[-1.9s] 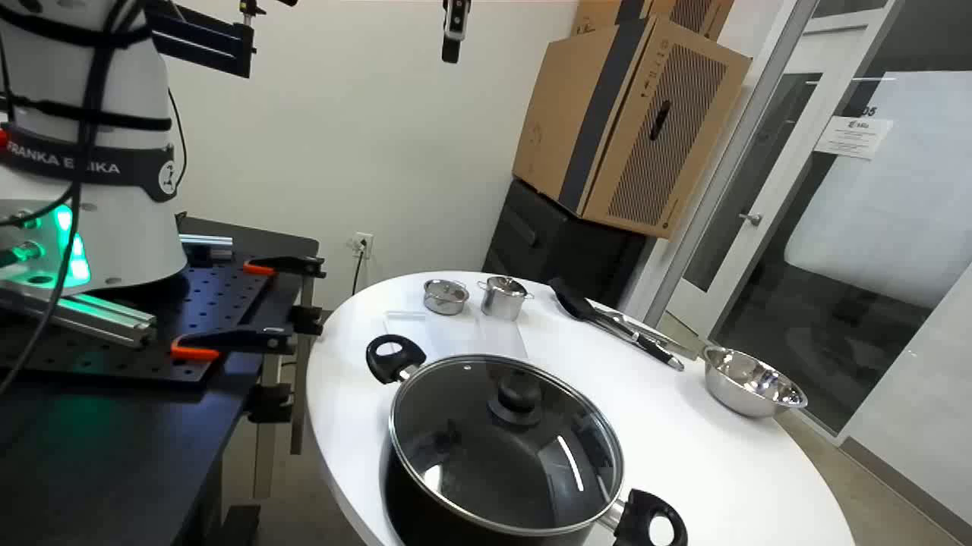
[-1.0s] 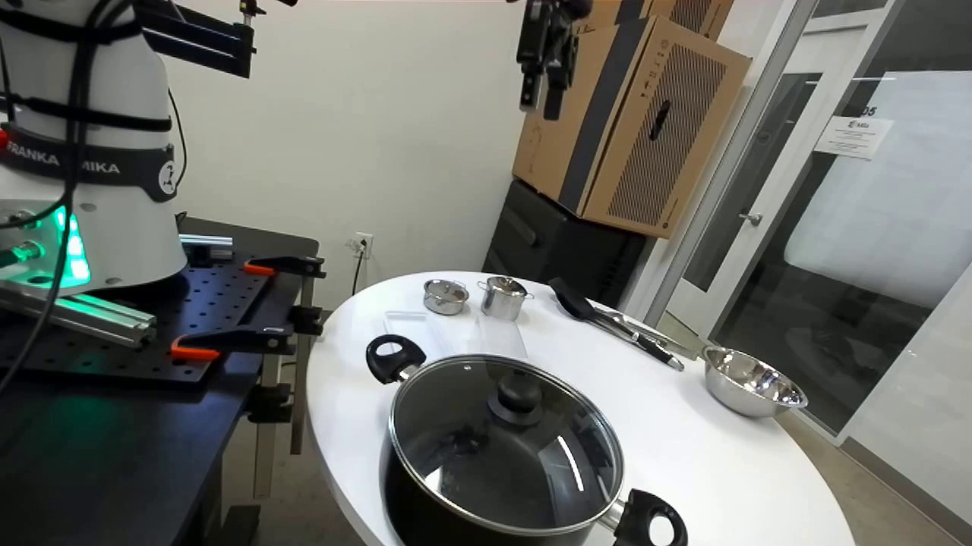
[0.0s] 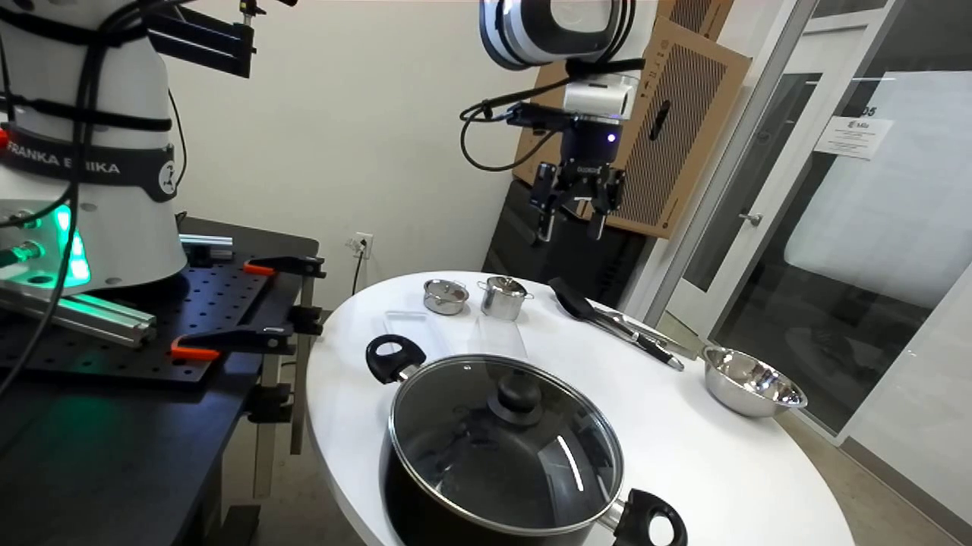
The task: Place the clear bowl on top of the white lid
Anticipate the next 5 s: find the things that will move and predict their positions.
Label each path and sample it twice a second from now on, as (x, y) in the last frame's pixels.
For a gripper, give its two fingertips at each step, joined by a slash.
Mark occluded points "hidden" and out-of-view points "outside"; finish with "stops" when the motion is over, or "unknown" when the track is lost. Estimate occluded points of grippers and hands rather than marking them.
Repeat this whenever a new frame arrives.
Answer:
gripper: (547, 241)/(592, 239) (520, 256)/(566, 257) (488, 293)/(536, 300) (487, 321)/(535, 330) (493, 335)/(539, 345) (497, 336)/(543, 346) (494, 327)/(540, 338) (484, 329)/(529, 341) (477, 328)/(522, 341) stops

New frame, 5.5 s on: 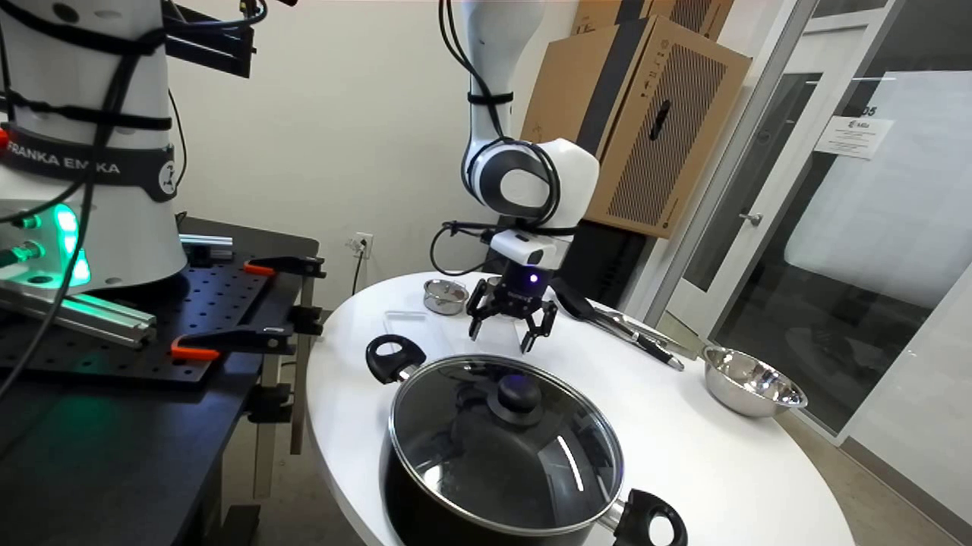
clear plastic bowl: (500, 340) (500, 340) (489, 312) (445, 300) (415, 300) (410, 298) (413, 308) (420, 321) stops
gripper: (475, 340)/(520, 352) (479, 341)/(521, 351) (475, 308)/(516, 315) (430, 293)/(472, 299) (398, 291)/(442, 299) (396, 289)/(439, 296) (400, 299)/(441, 304) (408, 310)/(449, 314) stops

